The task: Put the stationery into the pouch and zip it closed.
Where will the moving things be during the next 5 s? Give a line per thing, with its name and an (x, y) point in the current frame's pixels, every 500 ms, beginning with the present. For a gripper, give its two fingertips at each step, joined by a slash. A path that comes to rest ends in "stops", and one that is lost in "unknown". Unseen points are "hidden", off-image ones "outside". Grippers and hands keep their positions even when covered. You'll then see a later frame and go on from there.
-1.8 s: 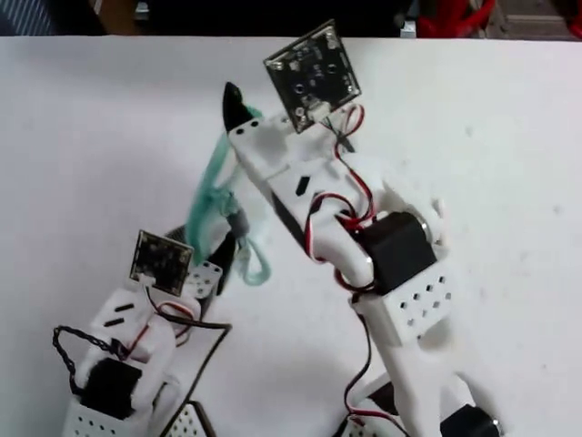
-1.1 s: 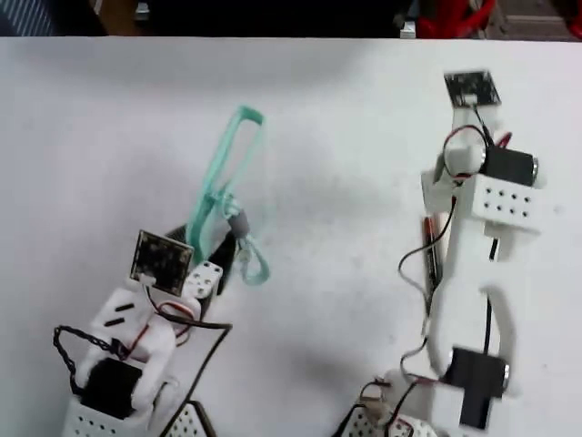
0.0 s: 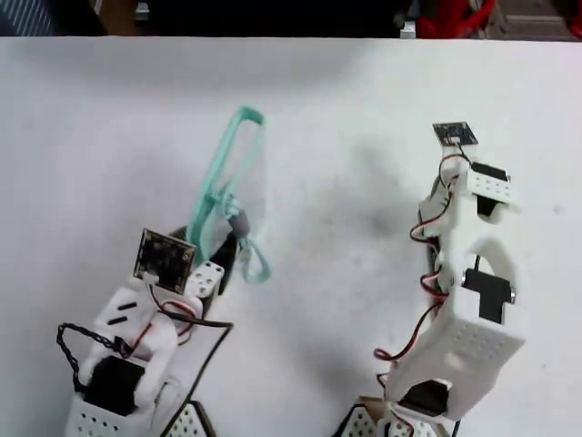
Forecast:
white pen: hidden (440, 256) (437, 255) hidden hidden hidden (256, 96) hidden hidden hidden hidden
right gripper: (435, 232)/(447, 233) (436, 191)/(468, 189) (418, 217)/(435, 218) (417, 158)/(431, 157) (398, 105)/(411, 102) (306, 76)/(325, 71) (243, 55)/(270, 49) (294, 73)/(340, 66) (375, 169)/(417, 160) (414, 251)/(441, 241) (409, 228)/(420, 224)

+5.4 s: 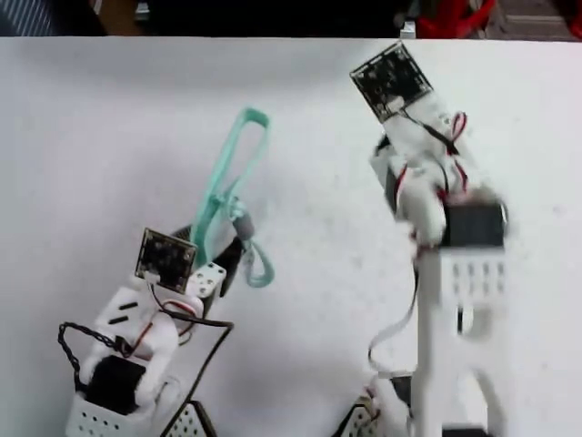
red and black pen: hidden (266, 94) (247, 99) (236, 106) hidden hidden hidden hidden hidden hidden hidden
left gripper: (220, 224)/(238, 233) (220, 224)/(238, 233) (221, 224)/(239, 233) (221, 224)/(239, 233) (221, 224)/(239, 233) (220, 224)/(238, 233) (216, 221)/(239, 231) (207, 213)/(242, 225) (202, 207)/(243, 219) (209, 206)/(234, 213) (215, 206)/(227, 208)
right gripper: (386, 135)/(397, 129) (295, 78)/(313, 70) (236, 59)/(254, 50) (227, 88)/(250, 78) (251, 180)/(300, 153) (218, 213)/(259, 165) (206, 226)/(239, 174) (227, 208)/(248, 178) (247, 186)/(259, 175) (260, 148)/(271, 141) (280, 109)/(290, 104)

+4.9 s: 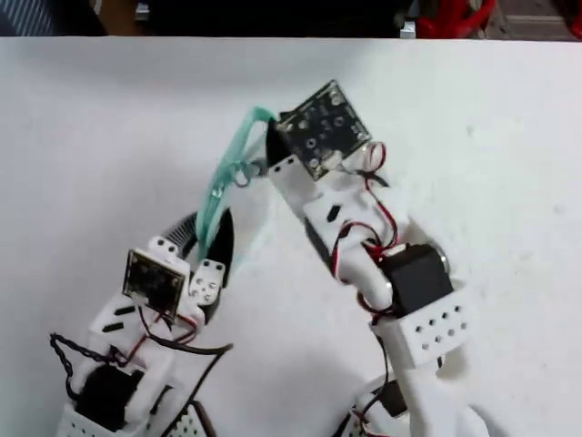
clear pouch with teal trim: (239, 188) (239, 188) (237, 189) (236, 189) (242, 193) (240, 191) (239, 189) (245, 187) (252, 186) stops
left gripper: (215, 206)/(227, 208) (215, 206)/(227, 208) (215, 206)/(227, 208) (215, 207)/(227, 208) (216, 209)/(229, 212) (216, 208)/(228, 209) (217, 208)/(230, 210) (223, 207)/(236, 210) (230, 206)/(242, 210) (230, 202)/(242, 206) (229, 199)/(242, 203)
right gripper: (271, 118)/(281, 113) (229, 178)/(265, 131) (211, 212)/(231, 157) (219, 198)/(227, 145) (227, 187)/(229, 177) (225, 183)/(226, 174) (222, 188)/(224, 179) (220, 189)/(223, 180) (219, 189)/(222, 180) (240, 146)/(245, 138) (273, 105)/(278, 98)

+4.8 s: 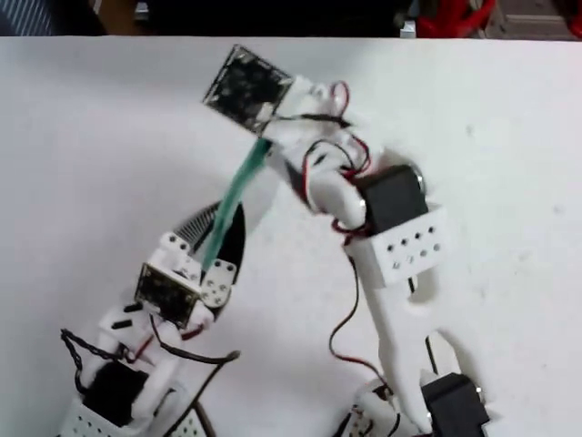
clear pouch with teal trim: (253, 185) (255, 182) (255, 182) (255, 182) (274, 185) (296, 188) (308, 217) (306, 233) (307, 239) stops
red and black pen: hidden hidden hidden hidden hidden (286, 192) (303, 208) (299, 224) (299, 231) stops
white pen: hidden hidden hidden hidden hidden (279, 205) (291, 219) (285, 232) (285, 238) stops
orange pen: hidden hidden hidden hidden hidden (278, 213) (290, 228) (283, 242) (282, 249) stops
left gripper: (228, 199)/(241, 202) (229, 199)/(242, 203) (229, 199)/(242, 203) (230, 201)/(243, 205) (205, 203)/(235, 210) (175, 205)/(226, 216) (150, 188)/(203, 188) (154, 189)/(206, 192) (154, 196)/(195, 204) (124, 223)/(130, 225) (120, 250)/(125, 252)
right gripper: (256, 114)/(262, 106) (276, 104)/(282, 97) (269, 119)/(275, 113) (247, 153)/(255, 149) (279, 138)/(287, 135) (325, 111)/(333, 108) (373, 154)/(381, 153) (377, 171)/(392, 168) (391, 176)/(414, 171) (420, 216)/(434, 212) (386, 281)/(394, 277)

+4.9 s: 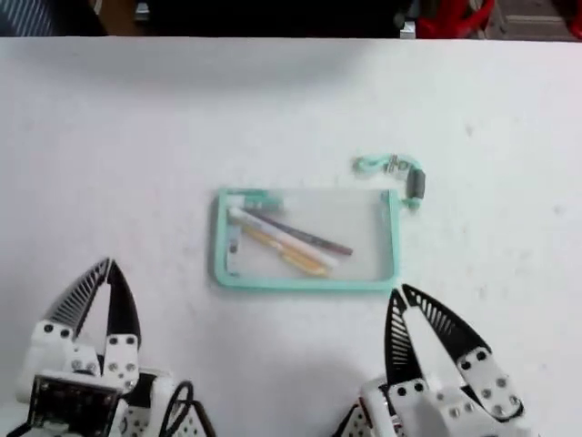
left gripper: (108, 258)/(114, 259) (158, 234)/(164, 236) (171, 267)/(178, 269) (173, 277)/(179, 279) stops
right gripper: (395, 289)/(404, 284) (353, 264)/(360, 260) (333, 292)/(340, 288) (334, 300)/(341, 297) stops

